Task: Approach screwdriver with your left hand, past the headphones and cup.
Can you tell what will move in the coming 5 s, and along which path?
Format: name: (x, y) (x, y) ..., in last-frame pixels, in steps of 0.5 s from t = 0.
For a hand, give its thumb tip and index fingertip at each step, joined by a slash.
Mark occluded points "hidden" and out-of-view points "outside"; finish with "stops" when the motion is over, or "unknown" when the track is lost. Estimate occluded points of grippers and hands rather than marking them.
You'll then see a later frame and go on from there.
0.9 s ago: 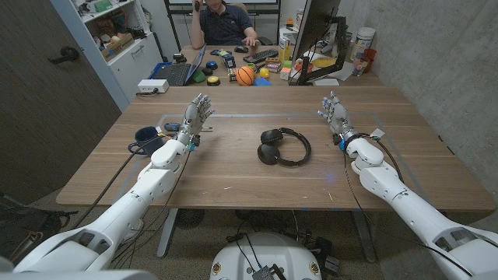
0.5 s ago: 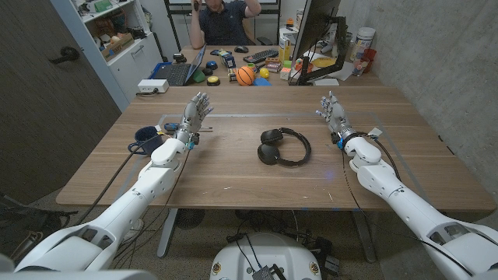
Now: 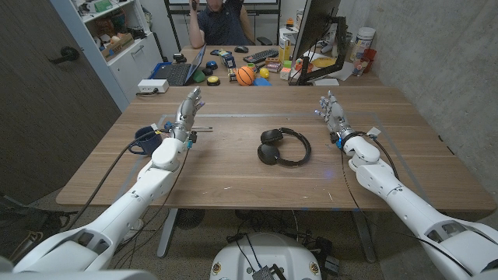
left robot hand: (205, 103)/(198, 88) (193, 90)/(188, 78) (186, 79)/(180, 68) (188, 76)/(184, 63) (192, 86)/(185, 65) (192, 98)/(184, 73) (192, 109)/(184, 82) (192, 117)/(186, 92) (190, 123)/(187, 100) (188, 127)/(186, 105) (184, 128)/(185, 111)

